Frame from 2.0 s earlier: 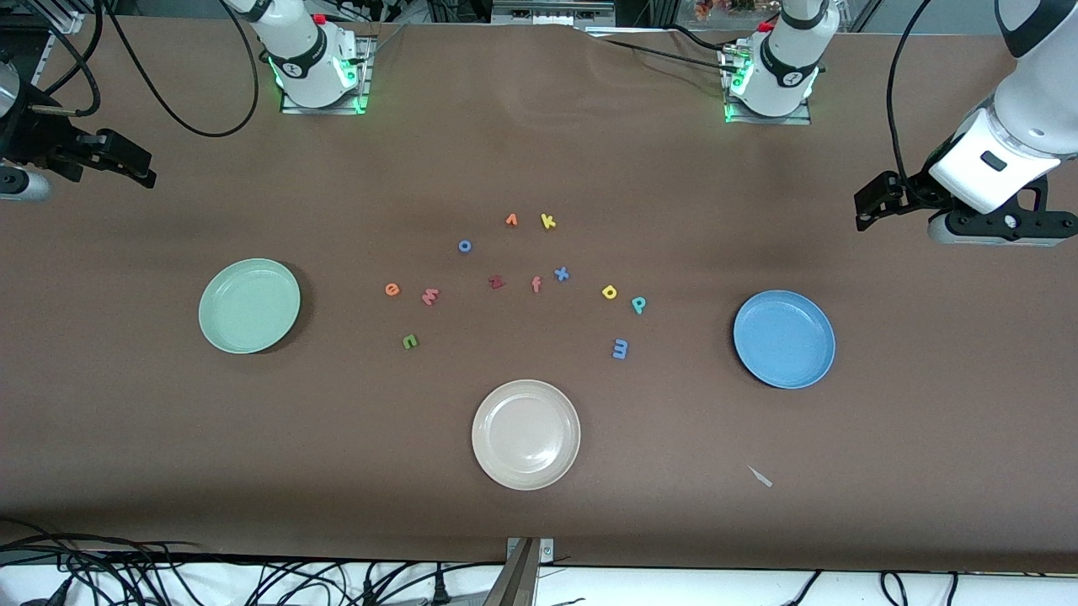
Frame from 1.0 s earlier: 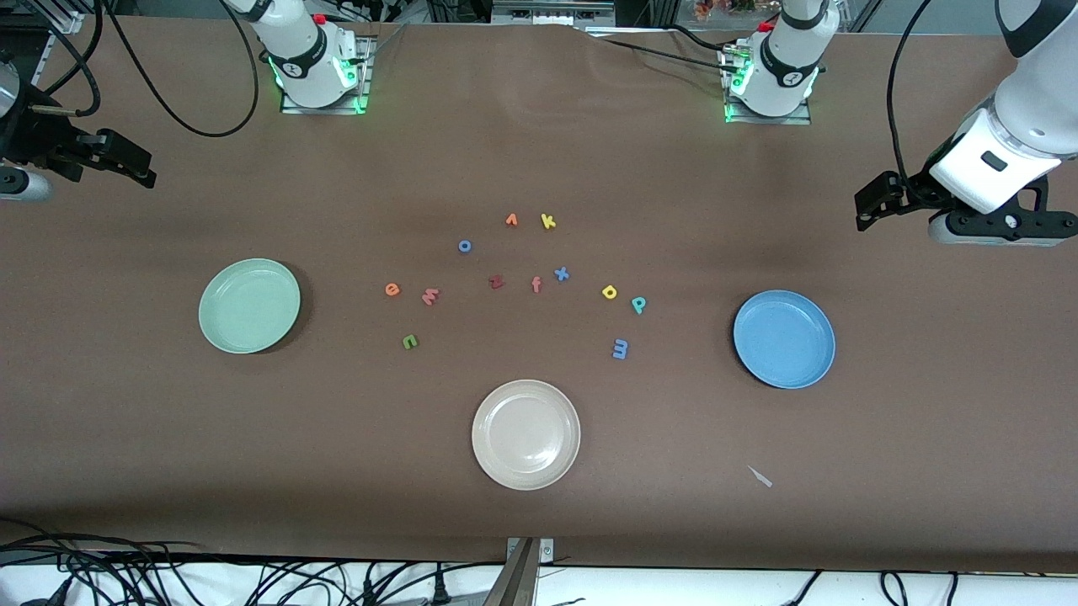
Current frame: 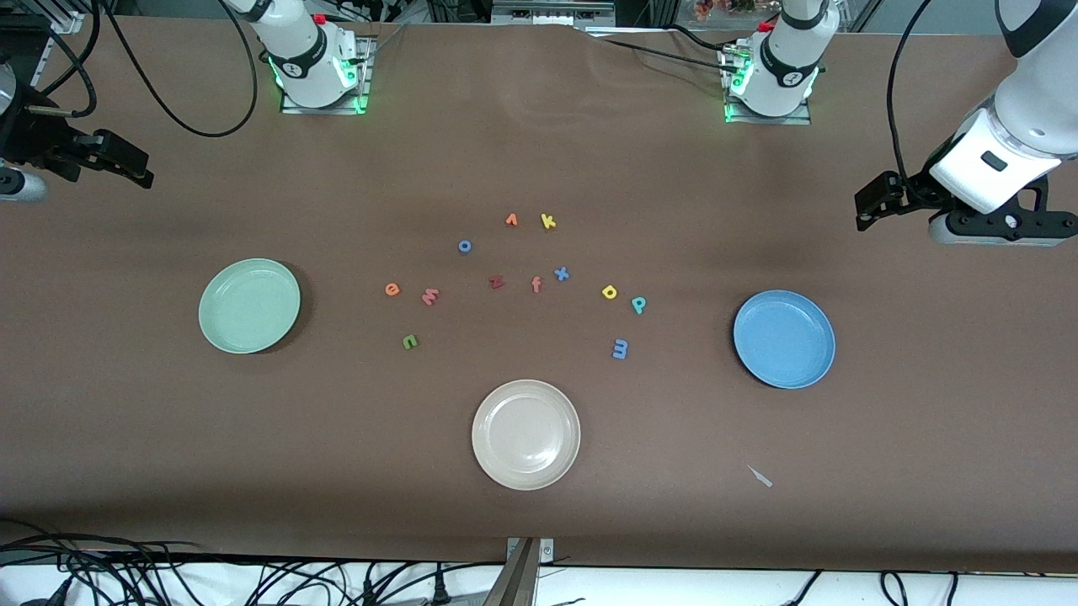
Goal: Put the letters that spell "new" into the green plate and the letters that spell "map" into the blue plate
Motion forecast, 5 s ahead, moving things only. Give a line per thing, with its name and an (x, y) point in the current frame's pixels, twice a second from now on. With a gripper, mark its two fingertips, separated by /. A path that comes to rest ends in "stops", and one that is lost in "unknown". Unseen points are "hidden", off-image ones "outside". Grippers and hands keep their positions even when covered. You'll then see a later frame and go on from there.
robot's left gripper: (861, 224)/(927, 226) (861, 224)/(927, 226) (843, 224)/(909, 228) (753, 233)/(810, 245) (673, 311)/(720, 329) (617, 337)/(660, 357) (602, 343)/(645, 359) (601, 342)/(635, 354) (612, 347)/(627, 352) (638, 349)/(650, 353) (718, 341)/(731, 344)
robot's right gripper: (81, 176)/(148, 182) (81, 177)/(148, 183) (106, 192)/(170, 197) (203, 223)/(263, 225) (321, 258)/(371, 266) (400, 287)/(440, 305) (410, 291)/(445, 315) (414, 292)/(445, 313) (425, 296)/(440, 306) (427, 297)/(437, 303) (375, 300)/(388, 303)

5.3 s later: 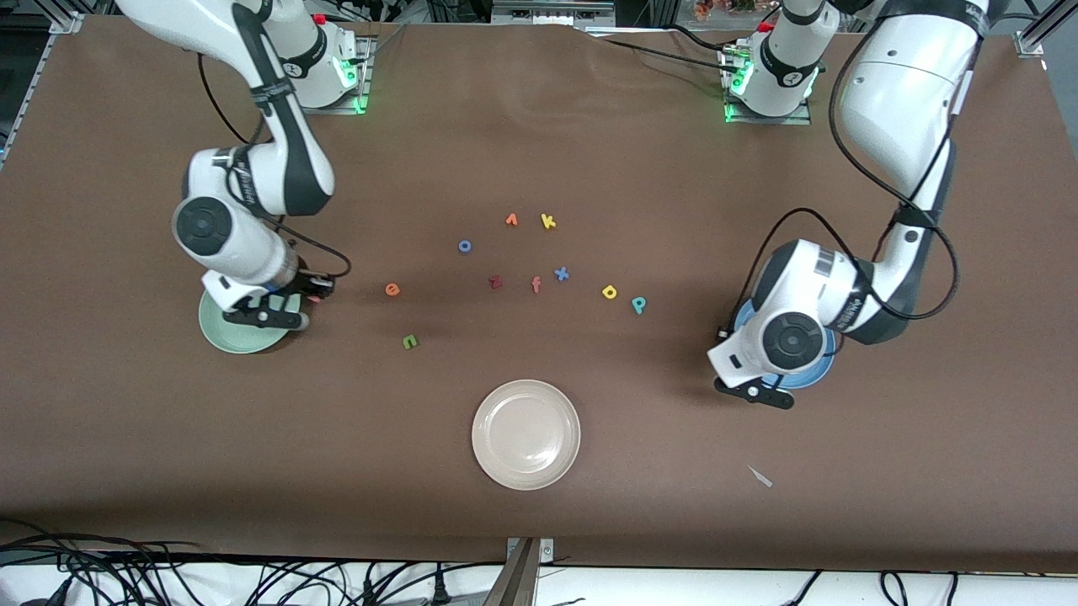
robot's left gripper: (743, 341)/(756, 344) (761, 345)/(783, 351) (719, 337)/(764, 348) (639, 313)/(683, 308) (623, 312)/(663, 295) (621, 307)/(651, 295) (629, 304)/(641, 299) (687, 309)/(700, 306) (775, 317)/(789, 316) (750, 315)/(788, 315) (655, 302)/(701, 295)
robot's right gripper: (306, 293)/(319, 294) (229, 282)/(242, 282) (232, 280)/(267, 277) (294, 282)/(339, 282) (354, 290)/(397, 295) (366, 290)/(403, 296) (378, 291)/(409, 296) (386, 294)/(402, 296) (388, 291)/(401, 293) (308, 296)/(323, 293) (242, 292)/(260, 287)

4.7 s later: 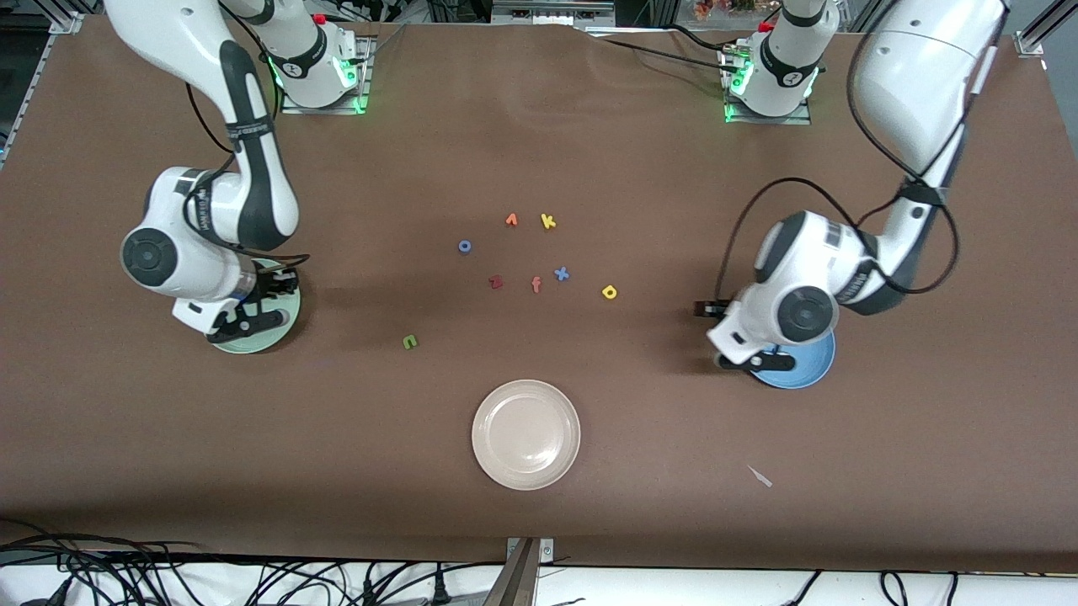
yellow letter a: (610, 291) hidden hidden hidden hidden hidden hidden hidden (798, 335) stops
robot's left gripper: (705, 308)/(752, 308) (620, 299)/(663, 286) (591, 301)/(625, 279) (597, 298)/(612, 287) (607, 297)/(617, 291) (713, 308)/(727, 304) (800, 327)/(813, 327) (781, 331)/(822, 334) (796, 292)/(853, 304) (816, 220)/(881, 233) (857, 237)/(924, 241)
robot's right gripper: (273, 294)/(287, 290) (245, 296)/(277, 289) (293, 306)/(337, 302) (357, 327)/(401, 317) (386, 340)/(428, 327) (385, 347)/(421, 333) (393, 350)/(419, 340) (401, 350)/(415, 344) (403, 346)/(416, 341) (324, 334)/(336, 328) (255, 297)/(266, 291)

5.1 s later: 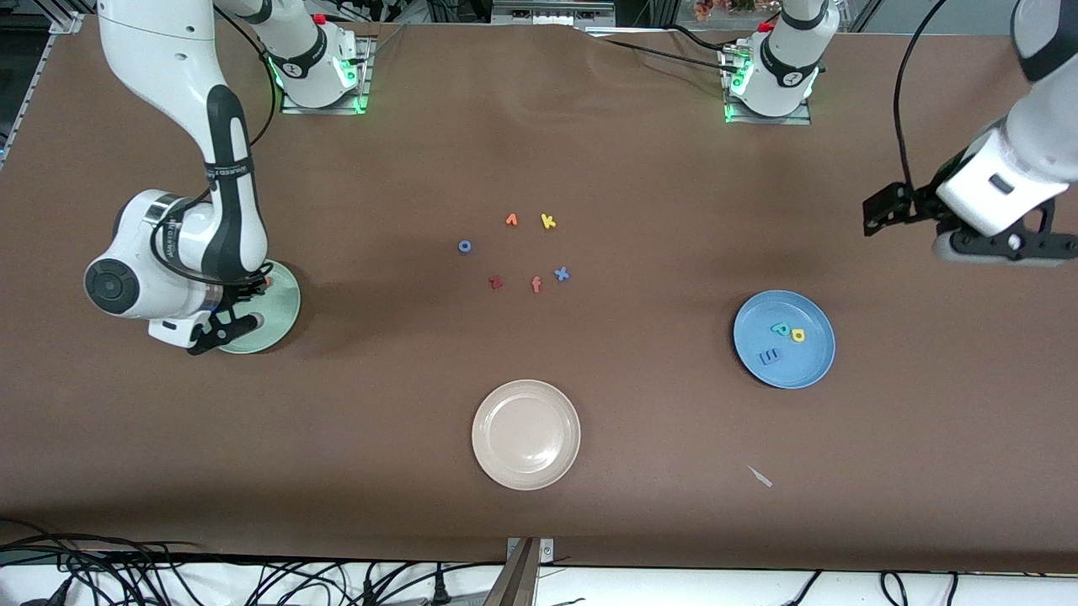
robot's left gripper: (868, 227)/(935, 230) (878, 204)/(946, 206) stops
robot's right gripper: (246, 297)/(259, 291) (258, 300)/(300, 285) (288, 272)/(337, 263) (253, 253)/(309, 236) (121, 202)/(191, 188) (116, 188)/(183, 177) (120, 194)/(186, 184) (110, 194)/(176, 188) stops

